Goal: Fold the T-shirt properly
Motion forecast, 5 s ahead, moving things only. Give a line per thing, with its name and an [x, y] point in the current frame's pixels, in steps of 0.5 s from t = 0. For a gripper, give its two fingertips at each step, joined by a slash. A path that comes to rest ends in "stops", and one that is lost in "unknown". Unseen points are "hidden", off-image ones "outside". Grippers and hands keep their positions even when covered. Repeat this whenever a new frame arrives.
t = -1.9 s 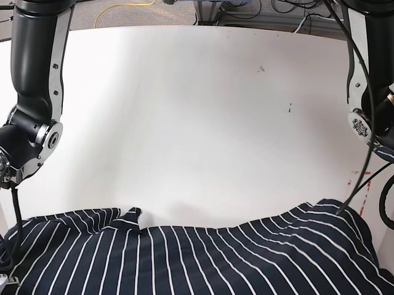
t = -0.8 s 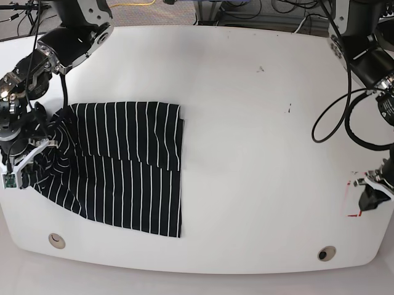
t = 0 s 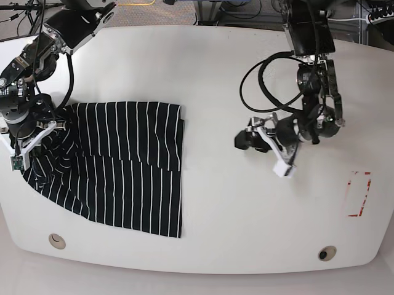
navy white-striped T-shirt: [113, 166] [113, 166] [113, 166] [113, 166] [113, 167] [123, 167] [157, 169] [185, 193] [204, 227] [206, 254] [201, 267]
robot's left gripper: [259, 156]/[242, 153] [218, 138]/[202, 135] [188, 145]/[173, 143] [173, 142]/[158, 140] [170, 144]/[169, 144] [189, 149]/[188, 149] [263, 171]/[262, 171] [332, 223]/[331, 223] [383, 269]/[382, 270] outside outside
robot's right gripper: [35, 156]/[34, 156] [35, 156]/[34, 156] [35, 155]/[34, 155] [32, 154]/[31, 154] [32, 153]/[30, 153] [32, 154]/[30, 153] [37, 150]/[36, 150] [41, 191]/[39, 191] [28, 248]/[26, 248] outside outside

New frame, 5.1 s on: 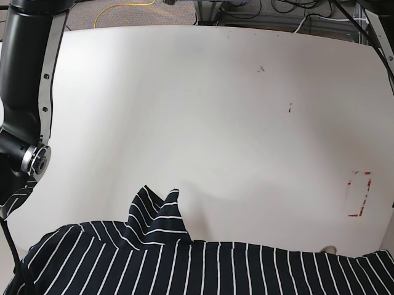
navy white-striped T-shirt: [200, 269] [203, 264] [197, 240] [197, 175] [200, 146] [202, 124] [204, 109] [204, 102] stops
robot's left gripper: outside outside [391, 276]/[390, 276] [364, 189]/[363, 190] [355, 144]/[354, 144] [353, 114]/[352, 114] [348, 93]/[348, 94] [353, 87]/[340, 88] [359, 123]/[345, 122] [326, 118]/[311, 117] [328, 126]/[318, 128]
robot's right gripper: outside outside [11, 260]/[10, 260] [36, 172]/[34, 172] [60, 116]/[59, 116] [69, 77]/[68, 77] [73, 56]/[71, 57] [87, 48]/[56, 57] [80, 67]/[47, 76] [75, 105]/[41, 109] [65, 133]/[61, 133]

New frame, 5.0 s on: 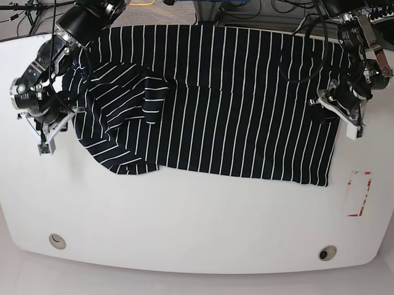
navy white-striped T-shirt: [204, 101] [204, 101] [204, 101] [204, 101] [204, 101] [204, 101] [204, 101] [204, 101] [203, 111] [199, 125] [197, 126]
robot's left gripper: [328, 126]/[318, 128] [350, 153]/[332, 157] [353, 159]/[335, 163] [356, 168]/[338, 174] [353, 180]/[338, 188] [349, 170]/[334, 177] [324, 178]/[309, 184] [307, 180]/[305, 181] [306, 182]/[305, 183] [317, 207]/[316, 208] [331, 198]/[329, 198]
robot's right gripper: [65, 133]/[61, 133] [92, 149]/[63, 149] [103, 155]/[77, 153] [101, 155]/[100, 155] [101, 155]/[100, 155] [101, 154]/[100, 154] [102, 154]/[101, 154] [102, 154]/[101, 154] [93, 164]/[93, 164] [81, 185]/[80, 185] [63, 184]/[62, 184]

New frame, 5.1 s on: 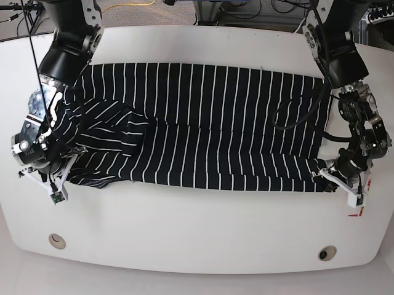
navy white-striped T-shirt: [197, 127] [197, 116] [196, 107] [194, 105] [194, 104] stops
robot's left gripper: [330, 194]/[329, 194] [335, 172]/[334, 172] [333, 149]/[332, 149] [335, 133]/[334, 133] [344, 136]/[324, 133] [348, 157]/[327, 154] [348, 156]/[327, 152] [349, 156]/[327, 152] [348, 156]/[327, 152] [346, 156]/[325, 152] [337, 151]/[317, 146]
robot's right gripper: [63, 177]/[63, 177] [71, 151]/[71, 151] [77, 124]/[76, 124] [87, 107]/[81, 110] [98, 116]/[63, 130] [107, 156]/[73, 162] [125, 152]/[96, 155] [115, 153]/[105, 154] [104, 159]/[102, 159] [116, 136]/[114, 137] [155, 103]/[153, 104]

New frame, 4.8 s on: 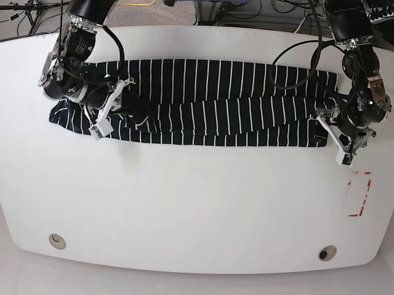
robot's left gripper: [337, 151]/[317, 146] [337, 151]/[317, 146] [337, 151]/[317, 147] [337, 151]/[317, 146] [337, 151]/[317, 146] [331, 167]/[309, 161] [340, 154]/[323, 154] [336, 142]/[322, 145] [346, 130]/[329, 134] [352, 113]/[334, 117] [334, 119]/[316, 122]
robot's right gripper: [139, 117]/[138, 118] [170, 84]/[157, 94] [161, 82]/[137, 97] [167, 94]/[144, 108] [210, 84]/[188, 101] [158, 114]/[136, 128] [109, 107]/[106, 108] [115, 103]/[111, 104] [120, 108]/[116, 109] stops

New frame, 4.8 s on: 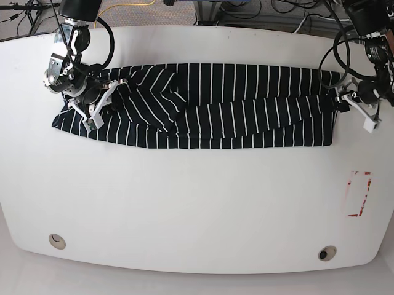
navy white-striped T-shirt: [197, 106] [196, 107] [195, 108] [183, 108] [163, 109] [161, 109] stops
robot's left gripper: [345, 111]/[327, 115] [327, 119]/[312, 122] [318, 117]/[316, 118] [277, 131]/[275, 130] [228, 128]/[226, 127] [214, 130]/[212, 128] [205, 139]/[190, 130] [201, 152]/[186, 139] [252, 135]/[247, 132] [222, 111]/[218, 107] [175, 99]/[174, 92]

